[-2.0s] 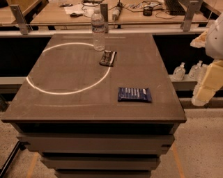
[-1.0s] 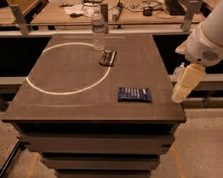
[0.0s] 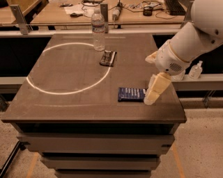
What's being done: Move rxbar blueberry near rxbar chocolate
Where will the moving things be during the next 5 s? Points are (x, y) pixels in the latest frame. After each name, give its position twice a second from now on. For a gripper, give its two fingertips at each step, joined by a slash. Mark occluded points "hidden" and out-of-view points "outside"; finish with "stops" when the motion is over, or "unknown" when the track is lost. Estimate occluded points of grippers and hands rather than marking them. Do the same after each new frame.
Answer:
blue RXBAR blueberry bar: (135, 95) (135, 95) (135, 95) (133, 93) (129, 88) stops
robot gripper: (146, 59)/(148, 103) (140, 61)/(143, 104) (137, 65)/(140, 103) (136, 70)/(138, 98) (136, 76)/(138, 88) (135, 77)/(137, 79) (134, 76)/(136, 78) (139, 62)/(145, 84) (140, 48)/(157, 92) (130, 53)/(157, 93) (118, 61)/(157, 96)

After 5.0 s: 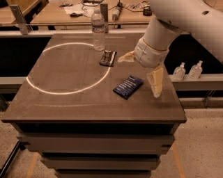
blue RXBAR blueberry bar: (129, 87) (129, 87) (129, 87) (133, 90) (132, 90) (132, 89) (132, 88) (135, 79) (135, 70) (131, 65) (127, 59)
robot gripper: (118, 61)/(157, 96) (116, 70)/(152, 100) (119, 82)/(146, 101) (125, 85)/(143, 98) (125, 85)/(137, 94) (125, 84)/(137, 94) (126, 82)/(137, 92) (131, 72)/(138, 84) (131, 63)/(137, 76) (127, 57)/(133, 70) (124, 52)/(129, 65)

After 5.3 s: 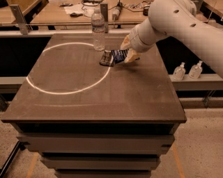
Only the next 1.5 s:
robot gripper: (122, 49)/(126, 62) (120, 40)/(125, 59) (121, 30)/(130, 61) (122, 23)/(135, 65)

